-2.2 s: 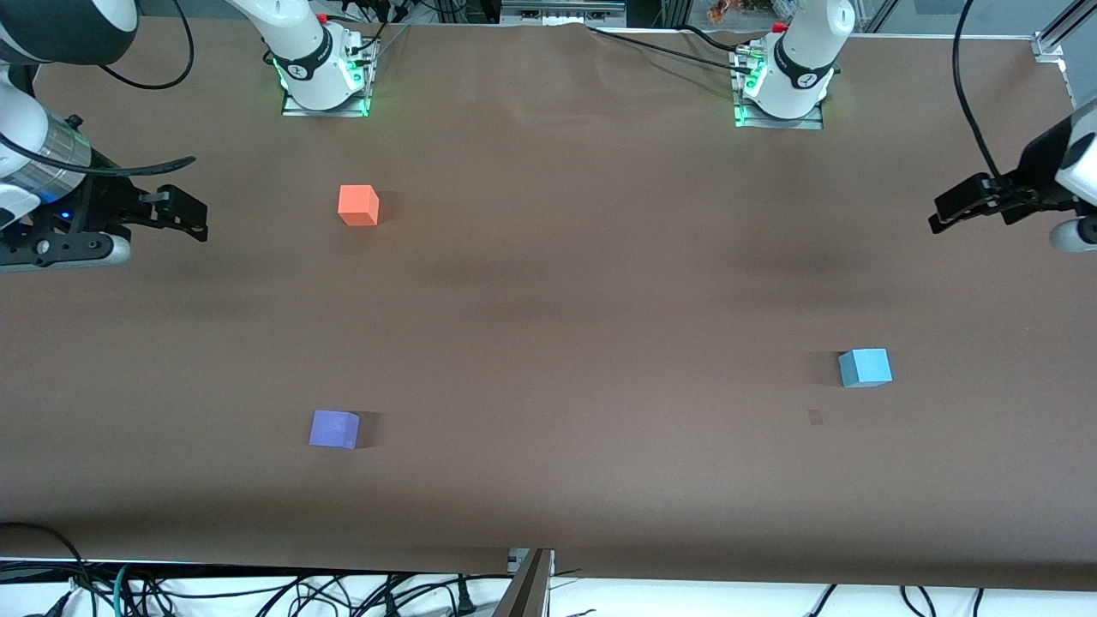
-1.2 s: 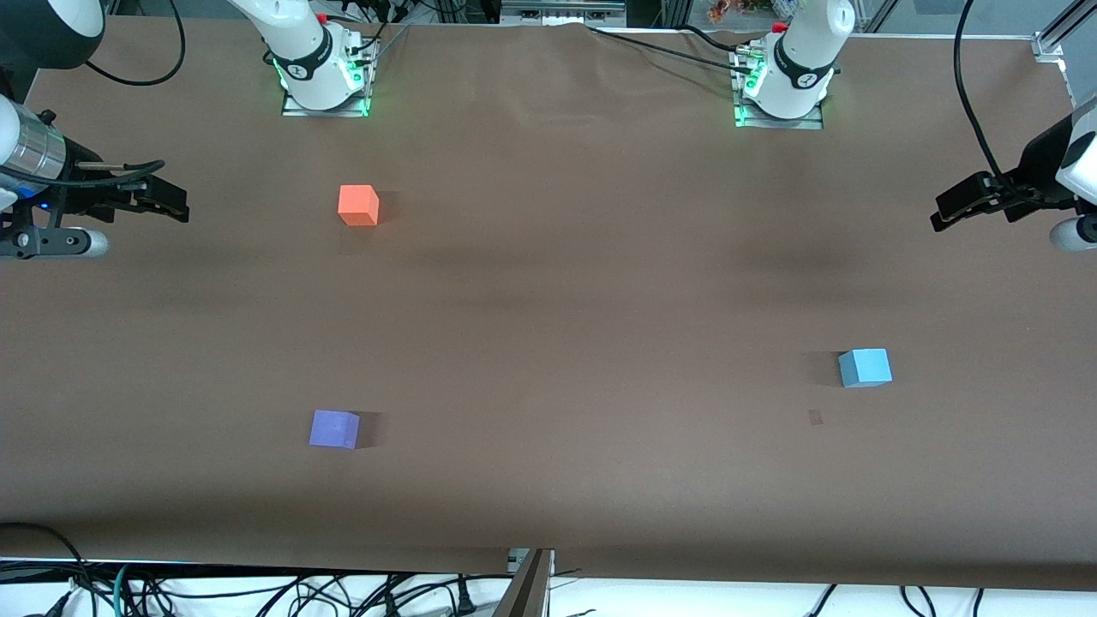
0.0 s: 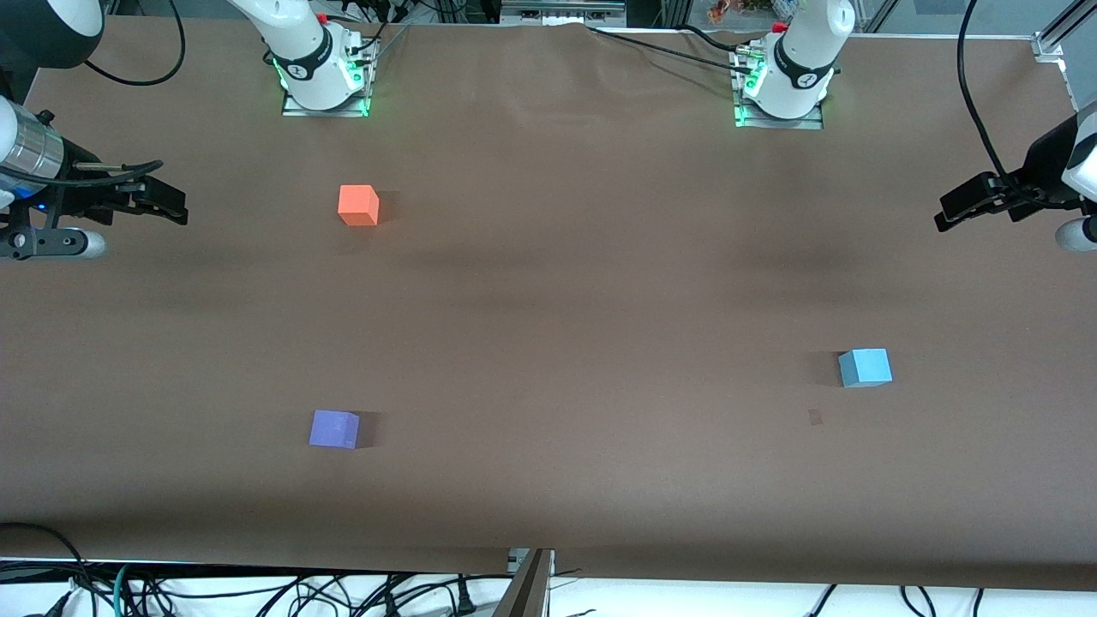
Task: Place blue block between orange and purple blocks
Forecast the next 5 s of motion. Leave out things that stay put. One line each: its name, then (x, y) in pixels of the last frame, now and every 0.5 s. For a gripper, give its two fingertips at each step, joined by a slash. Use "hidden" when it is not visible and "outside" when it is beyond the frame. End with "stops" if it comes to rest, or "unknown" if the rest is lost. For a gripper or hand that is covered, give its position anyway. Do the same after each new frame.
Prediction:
light blue block: (864, 367) (864, 367) (864, 367) (864, 367) (864, 367) (864, 367) (864, 367) (863, 368) (862, 368) (855, 370) (812, 362)
robot's left gripper: (940, 224)/(1007, 214) (939, 226)/(1006, 216) (939, 231)/(1005, 221) (939, 252)/(1004, 242) (930, 304)/(989, 291) (915, 355)/(966, 341) (865, 381)/(910, 370) (853, 376)/(896, 367) (842, 369)/(885, 363) (835, 366)/(870, 362) (809, 358)/(837, 356)

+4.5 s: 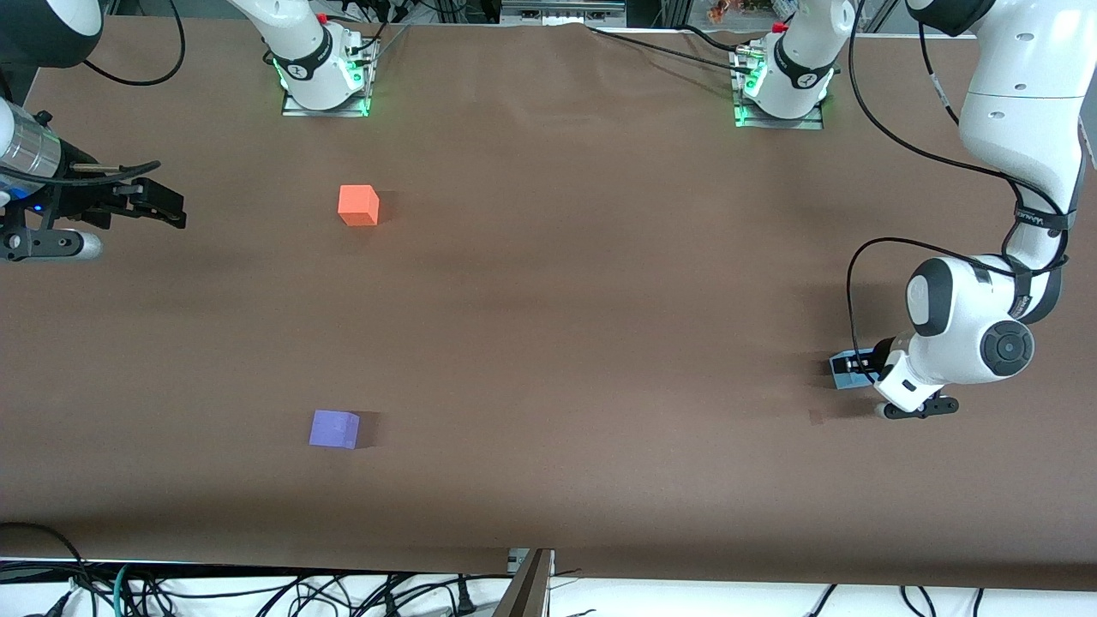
light blue block: (854, 370) (809, 361) (676, 362) (559, 364) (541, 367) stops
robot's left gripper: (836, 366)/(868, 362) (802, 357)/(830, 355) (646, 343)/(677, 342) (540, 360)/(568, 356) (520, 363)/(560, 360) (524, 376)/(564, 365) (590, 390)/(631, 369) (737, 398)/(778, 370) (875, 312)/(931, 292) (865, 285)/(925, 266) (865, 290)/(923, 272)
robot's right gripper: (112, 222)/(181, 222) (112, 222)/(180, 222) (113, 223)/(181, 222) (122, 230)/(189, 228) (137, 254)/(201, 252) (164, 274)/(224, 270) (264, 336)/(320, 332) (395, 348)/(448, 342) (474, 359)/(522, 347) (503, 368)/(548, 354) (516, 366)/(561, 350)

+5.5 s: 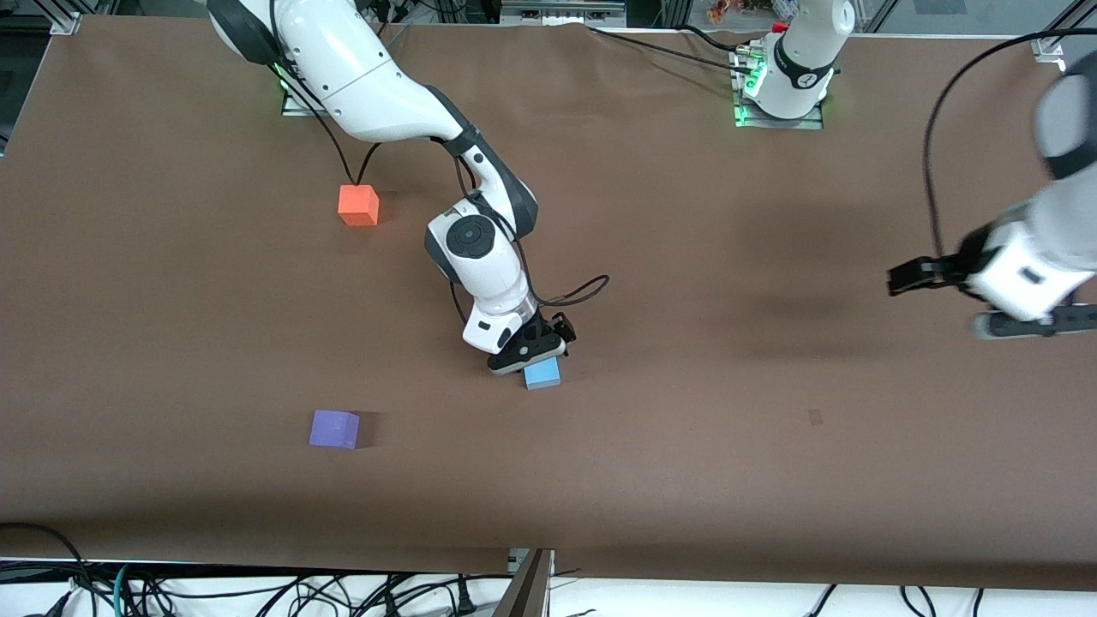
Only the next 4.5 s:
light blue block: (540, 367) (537, 369) (489, 363) (403, 342) (343, 324) (337, 315) stops
robot's left gripper: (897, 288)/(959, 282) (971, 238)/(1033, 236) (952, 242)/(1015, 241) (907, 223)/(975, 223) (925, 194)/(995, 193) (919, 193)/(989, 192) (924, 196)/(993, 194) (918, 204)/(986, 202) (916, 209)/(983, 207) (939, 216)/(1003, 211)
robot's right gripper: (520, 369)/(564, 354) (529, 373)/(559, 363) (475, 371)/(508, 364) (362, 343)/(398, 344) (312, 323)/(344, 325) (321, 311)/(351, 314) (313, 312)/(358, 316) (234, 281)/(292, 276) (168, 259)/(232, 257) (140, 256)/(212, 253)

